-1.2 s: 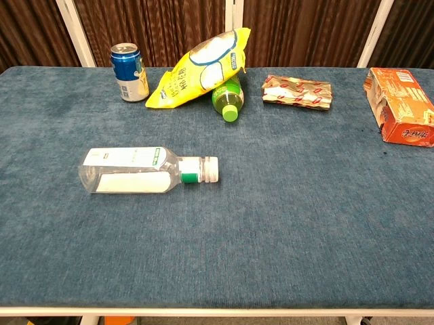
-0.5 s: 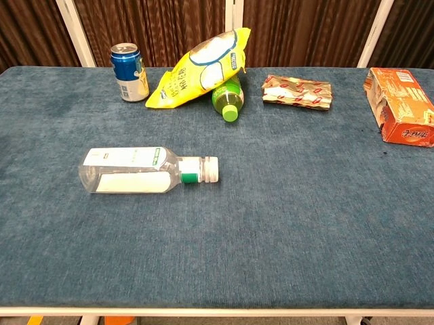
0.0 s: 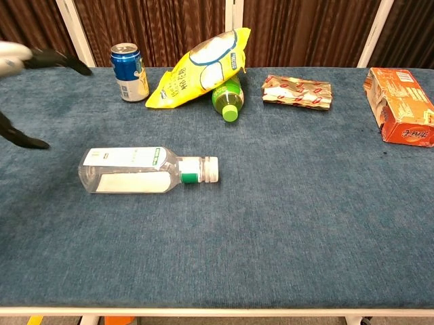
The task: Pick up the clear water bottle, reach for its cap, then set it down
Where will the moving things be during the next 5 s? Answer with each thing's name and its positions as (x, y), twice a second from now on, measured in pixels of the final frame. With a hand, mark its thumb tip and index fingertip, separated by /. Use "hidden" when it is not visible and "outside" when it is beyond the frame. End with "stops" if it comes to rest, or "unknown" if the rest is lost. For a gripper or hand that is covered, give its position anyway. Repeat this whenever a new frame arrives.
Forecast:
clear plastic bottle: (141, 170) (141, 170) (145, 167) (158, 154) (197, 110) (225, 96) (224, 93) (224, 94) (224, 97) stops
white bottle cap: (214, 169) (214, 169) (217, 165) (229, 146) (273, 79) (306, 54) (305, 48) (304, 50) (303, 57) stops
left robot hand: (48, 146)/(91, 73) (97, 186)/(132, 121) (115, 187)/(138, 136) (132, 174)/(144, 133) (165, 140)/(171, 90) (196, 129)/(198, 77) (197, 125)/(198, 74) (197, 125)/(199, 74) (197, 127)/(200, 77) stops
right robot hand: outside outside outside outside outside (365, 81)/(321, 40) (359, 80)/(315, 40) (351, 85)/(308, 45) (347, 83)/(302, 42) (349, 77)/(304, 36) (350, 79)/(304, 38)

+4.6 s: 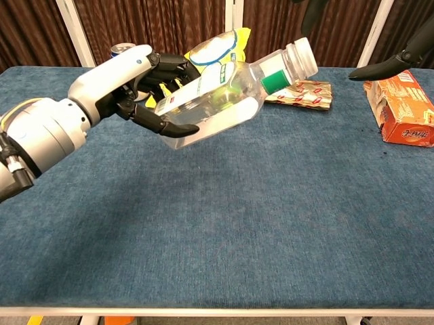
clear plastic bottle: (226, 99) (226, 100) (226, 101) (227, 100) (226, 101) (226, 103) (229, 94) (231, 89) (231, 87) (225, 89) (172, 118)
white bottle cap: (306, 58) (306, 59) (306, 60) (308, 59) (308, 60) (307, 64) (310, 49) (313, 38) (311, 33) (317, 25) (349, 54)
left robot hand: (199, 129)/(201, 79) (198, 129)/(201, 80) (198, 130)/(202, 80) (200, 129)/(203, 79) (199, 130)/(202, 80) (198, 131)/(201, 82) (201, 125)/(202, 75) (203, 121)/(203, 71) (202, 120)/(202, 70) (198, 121)/(197, 72) (148, 141)/(154, 99)
right robot hand: (350, 76)/(304, 35) (350, 79)/(304, 38) (351, 81)/(305, 39) (353, 77)/(309, 36) (353, 85)/(308, 46) (352, 85)/(306, 46) (349, 66)/(306, 21) (330, 56)/(298, 16) (320, 51)/(295, 18) (324, 43)/(300, 11) (357, 70)/(333, 40)

